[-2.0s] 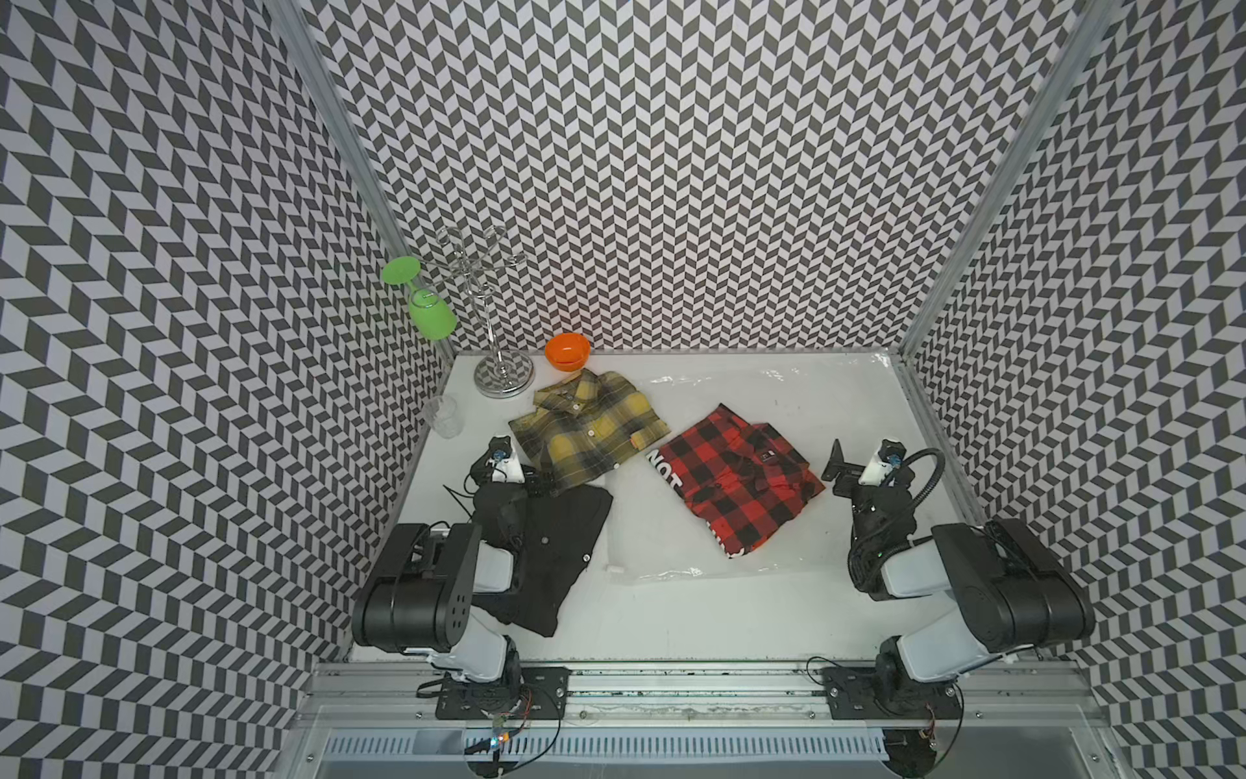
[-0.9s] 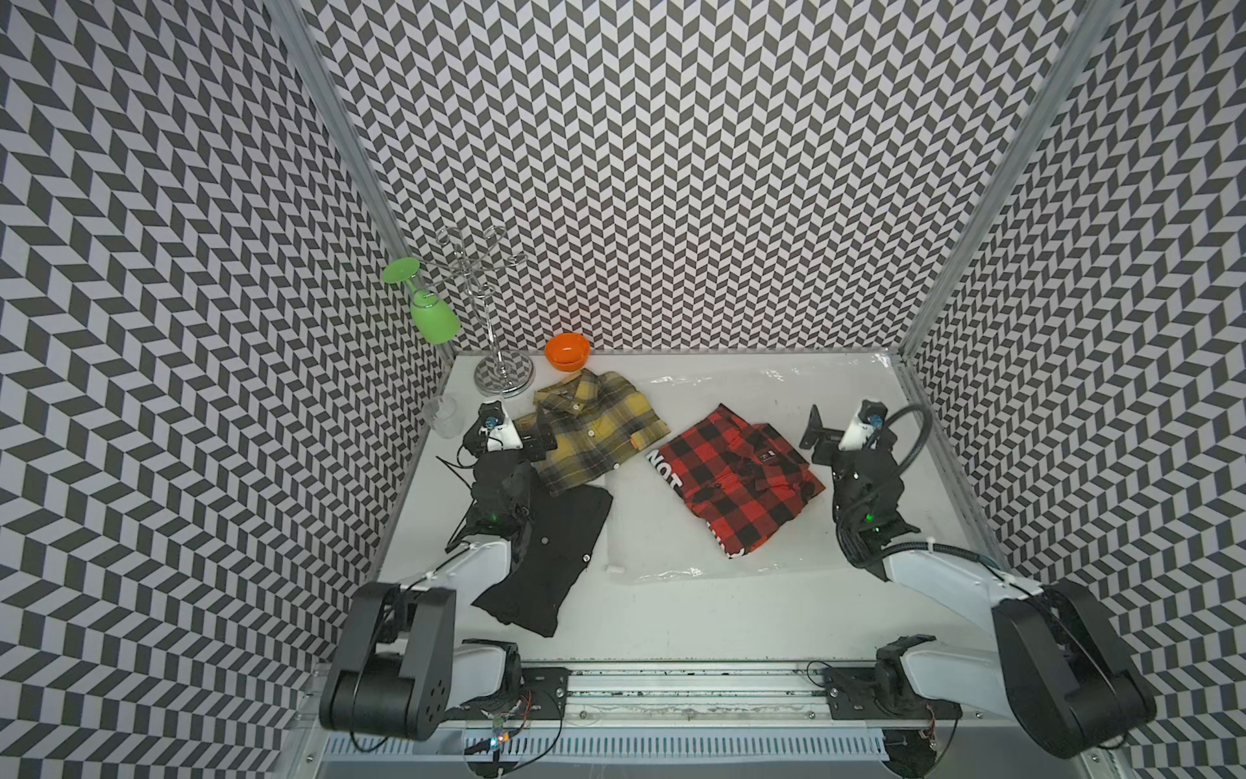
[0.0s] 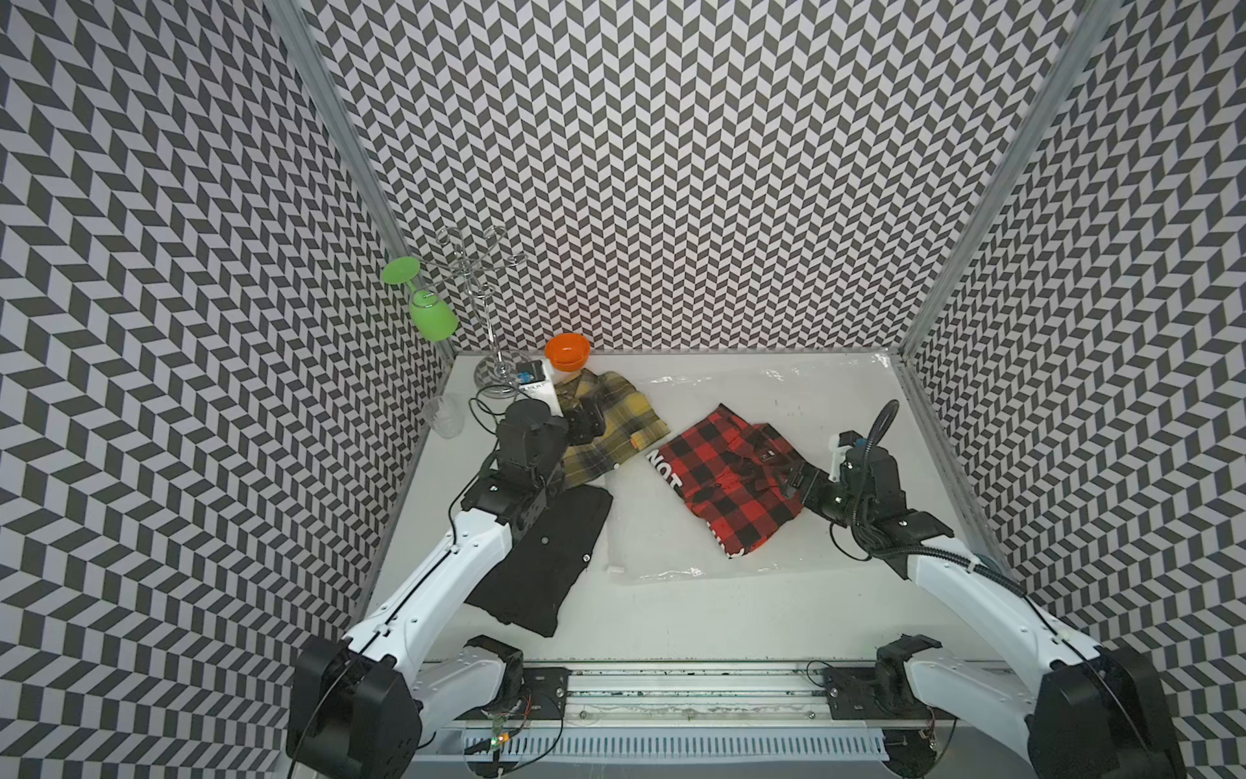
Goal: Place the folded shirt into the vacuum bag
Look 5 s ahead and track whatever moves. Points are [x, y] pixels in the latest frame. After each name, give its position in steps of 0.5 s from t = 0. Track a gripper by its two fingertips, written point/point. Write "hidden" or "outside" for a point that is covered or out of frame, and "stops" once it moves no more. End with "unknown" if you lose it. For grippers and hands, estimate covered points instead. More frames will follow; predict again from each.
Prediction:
red and black plaid shirt: [736, 477] [736, 477] [736, 477] [737, 477] [746, 468] [762, 422] [600, 412] [561, 493] [567, 516] stops
robot's left gripper: [559, 397]/[600, 391] [666, 455]/[700, 460] [701, 498]/[730, 507] [735, 518]/[760, 529] [738, 479]/[765, 492] [612, 399]/[642, 398] [509, 365]/[545, 355] [512, 373]/[549, 363] [573, 374]/[607, 370] [679, 415]/[708, 420] [681, 483]/[708, 489]
robot's right gripper: [774, 471]/[807, 490] [761, 498]/[785, 527] [764, 490]/[783, 523] [772, 494]/[785, 516] [777, 470]/[779, 473] [773, 389]/[776, 391] [619, 349]/[621, 350] [584, 480]/[587, 482] [612, 488]/[640, 498] [750, 494]/[783, 513] [777, 530]/[810, 566]

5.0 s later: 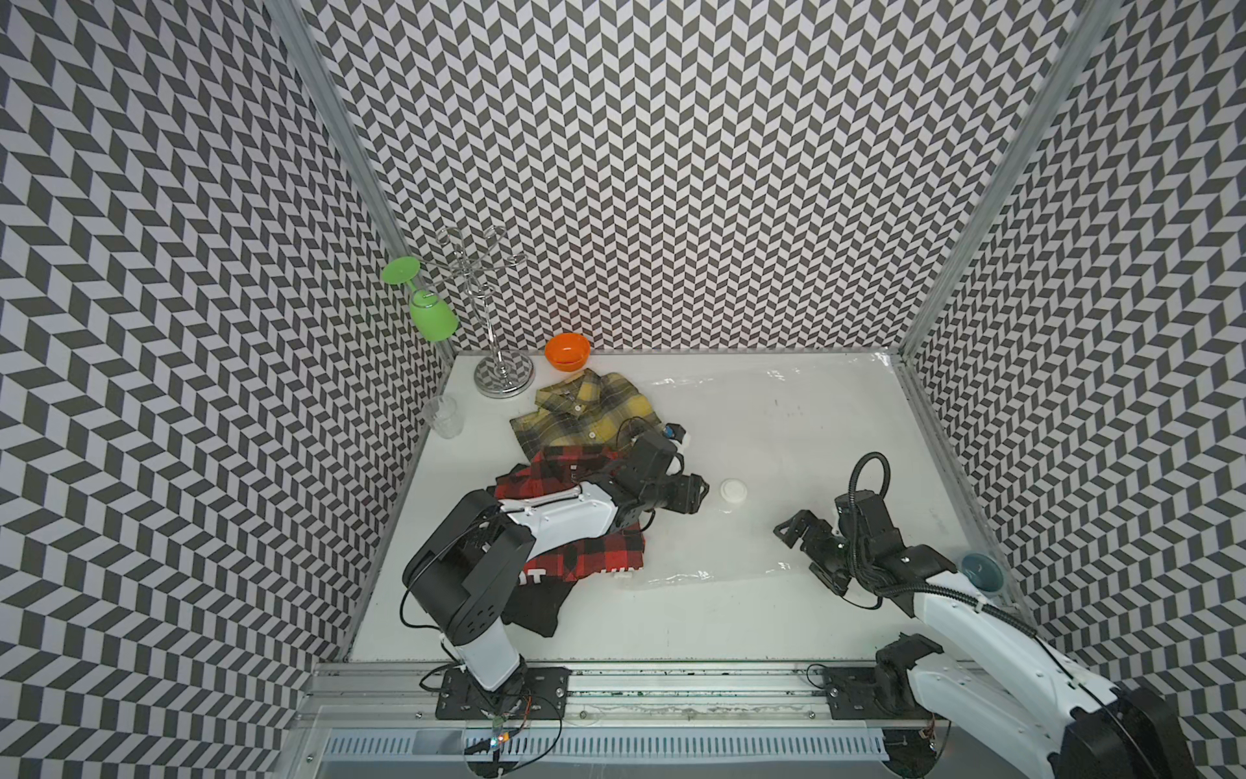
clear plastic vacuum bag: [771, 465] [771, 465] [771, 465] [775, 460] [779, 454] [783, 423] [763, 388] [755, 402] [783, 421] [798, 431] [800, 438]
robot's left gripper: [681, 483]/[708, 489] [681, 511]/[708, 518] [682, 513]/[709, 519] [696, 516]/[720, 523] [737, 529]/[759, 537] [733, 477]/[753, 489] [654, 384]/[681, 392] [648, 389]/[674, 393] [672, 409]/[697, 413] [641, 395]/[668, 397] [584, 396]/[612, 391]
robot's right gripper: [777, 530]/[810, 566] [796, 527]/[822, 568] [798, 542]/[827, 586] [803, 506]/[820, 541] [794, 479]/[806, 496] [807, 412]/[808, 413] [751, 321]/[752, 320] [790, 432]/[792, 432] [822, 411]/[853, 415] [781, 386]/[826, 391] [683, 444]/[696, 450]

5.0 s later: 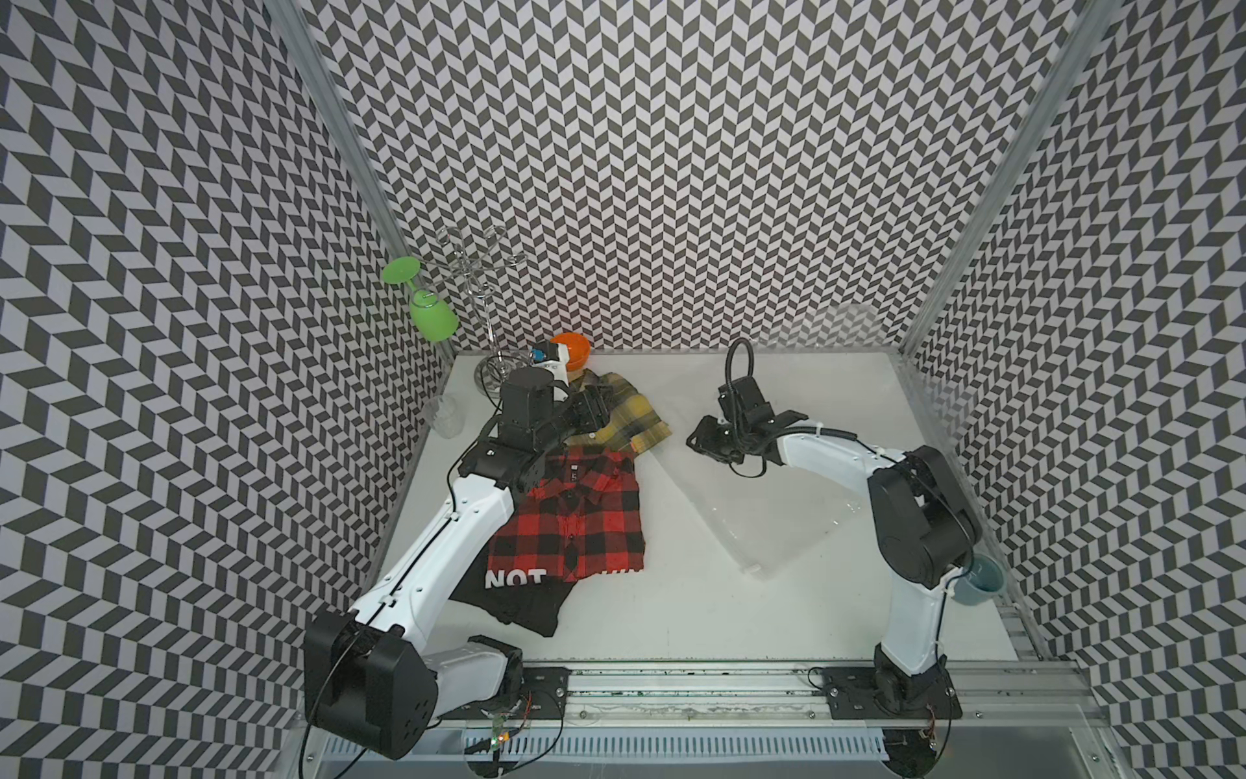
clear plastic vacuum bag: [800, 438] [800, 438] [800, 438] [800, 438] [800, 438] [800, 438] [799, 434] [797, 413] [795, 365] [743, 400] [761, 408]
robot's left gripper: [584, 395]/[612, 390] [587, 402]/[615, 397] [613, 404]/[640, 400] [672, 420]/[698, 421] [705, 460]/[731, 465] [702, 483]/[726, 489] [714, 492]/[738, 499] [713, 484]/[738, 491] [645, 365]/[676, 367] [577, 347]/[612, 343] [626, 372]/[659, 371]
robot's right gripper: [686, 440]/[700, 446] [676, 471]/[690, 477] [717, 538]/[732, 541] [782, 483]/[817, 509] [820, 508]/[849, 545] [823, 486]/[839, 517] [815, 451]/[827, 474] [820, 440]/[821, 442] [802, 308]/[803, 308] [732, 361]/[733, 361] [806, 455]/[807, 456]

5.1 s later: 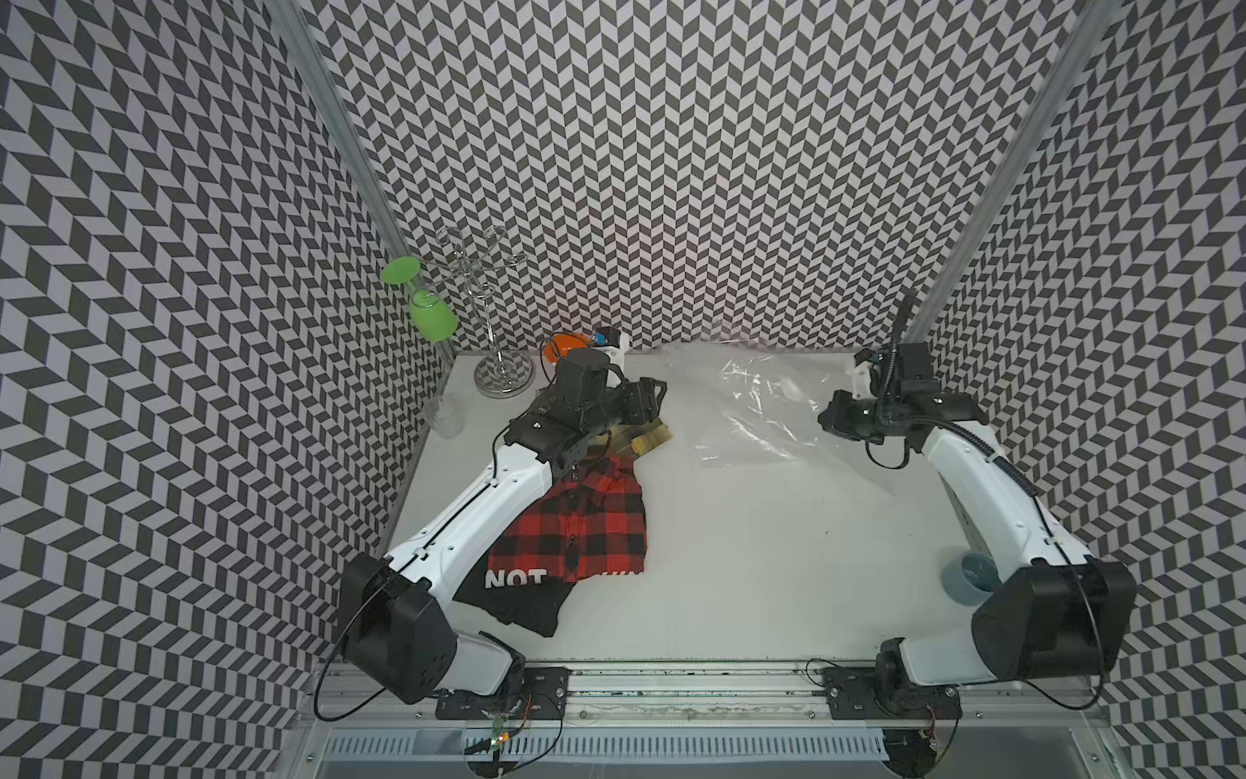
clear plastic vacuum bag: [775, 405] [770, 418] [765, 430] [754, 446] [748, 448] [745, 444] [745, 432] [751, 438] [773, 472] [795, 470] [803, 464]
robot's left gripper: [635, 387]/[666, 386] [648, 435]/[671, 430] [714, 474]/[746, 519] [746, 483]/[775, 535] [750, 506]/[774, 557] [721, 473]/[734, 484] [712, 432]/[712, 433] [748, 448]/[748, 449] [752, 551]/[752, 552] [789, 567]/[789, 567] [795, 554]/[796, 554]
robot's right gripper: [821, 419]/[822, 419] [804, 405]/[805, 406] [818, 385]/[818, 386] [817, 380]/[816, 381] [810, 376]/[809, 377] [811, 376]/[810, 377] [829, 365]/[821, 389] [817, 434]/[816, 461] [866, 389]/[870, 416] [878, 386]/[889, 414] [876, 391]/[888, 417]

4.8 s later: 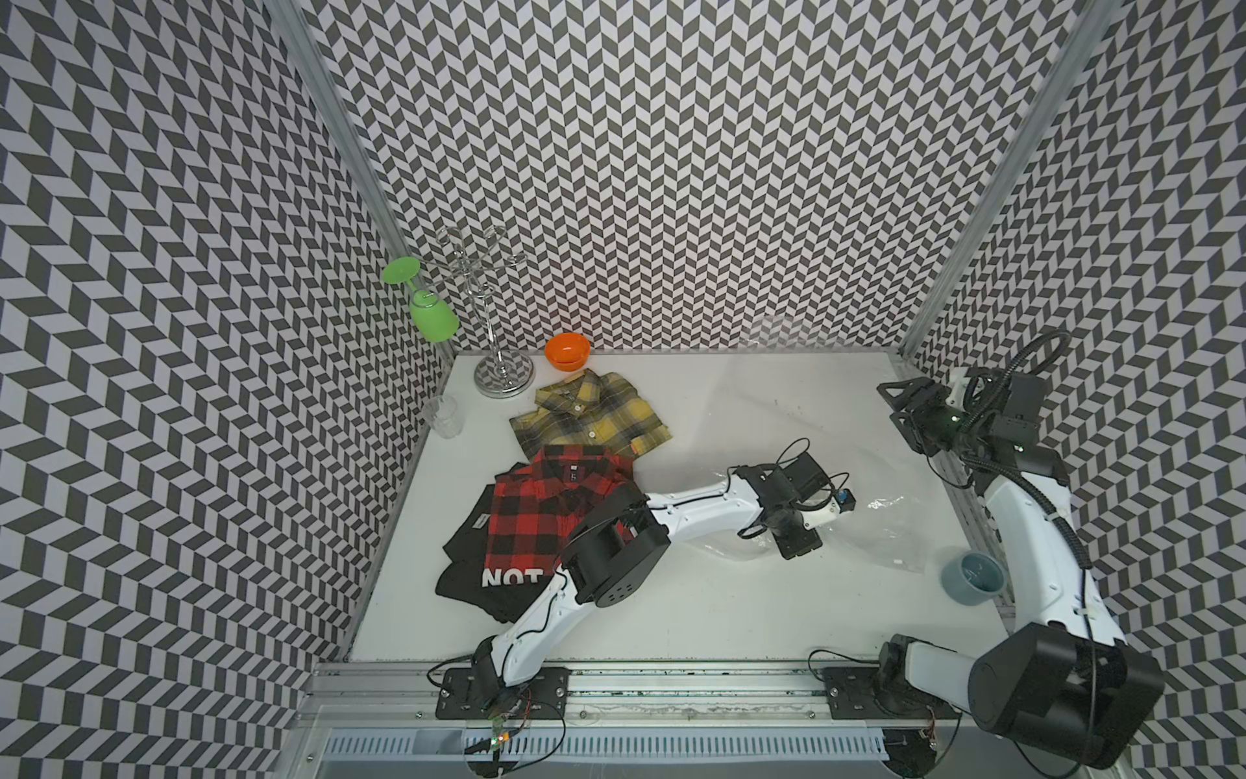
clear plastic vacuum bag: [804, 465] [802, 462] [802, 467] [804, 487] [804, 491] [800, 489] [796, 486] [797, 485] [798, 482] stops
robot's left gripper: [811, 546]/[811, 547] [804, 559]/[804, 559] [796, 543]/[823, 561] [766, 455]/[790, 468] [733, 455]/[757, 461] [711, 491]/[736, 496] [708, 509]/[734, 513] [728, 463]/[755, 472] [734, 457]/[760, 466] [721, 482]/[747, 490] [716, 489]/[742, 497]
robot's right gripper: [879, 387]/[890, 413] [870, 395]/[881, 420] [867, 401]/[878, 426] [860, 420]/[873, 446] [850, 419]/[864, 443] [802, 398]/[817, 418] [728, 375]/[741, 390] [751, 379]/[769, 395] [823, 454]/[843, 476] [821, 483]/[840, 505] [811, 465]/[829, 485]

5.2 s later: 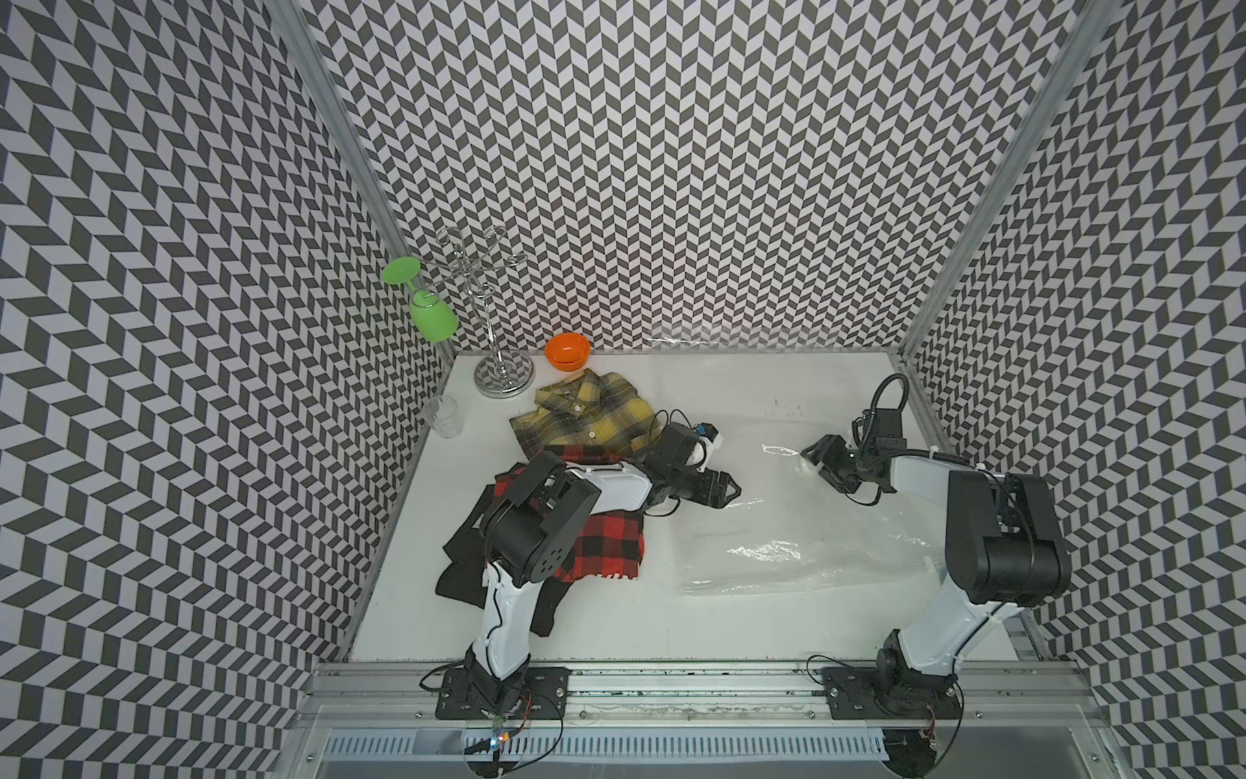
red and black plaid shirt: [567, 516] [567, 516] [567, 516] [567, 516] [567, 516] [567, 514] [568, 510] [679, 492] [704, 490] stops
robot's left gripper: [713, 485]/[739, 492] [712, 454]/[739, 462] [694, 427]/[724, 435] [557, 430]/[590, 421] [546, 470]/[573, 454] [551, 489]/[577, 471] [547, 468]/[573, 452] [590, 440]/[621, 431] [637, 463]/[666, 460] [653, 484]/[682, 484] [653, 511]/[680, 511]
robot's right gripper: [801, 453]/[818, 472] [805, 472]/[820, 492] [797, 432]/[817, 448] [646, 490]/[675, 495] [614, 506]/[643, 515] [597, 510]/[620, 519] [608, 496]/[611, 497] [721, 465]/[723, 466] [750, 469]/[764, 470] [747, 476]/[772, 486] [754, 506]/[776, 517]

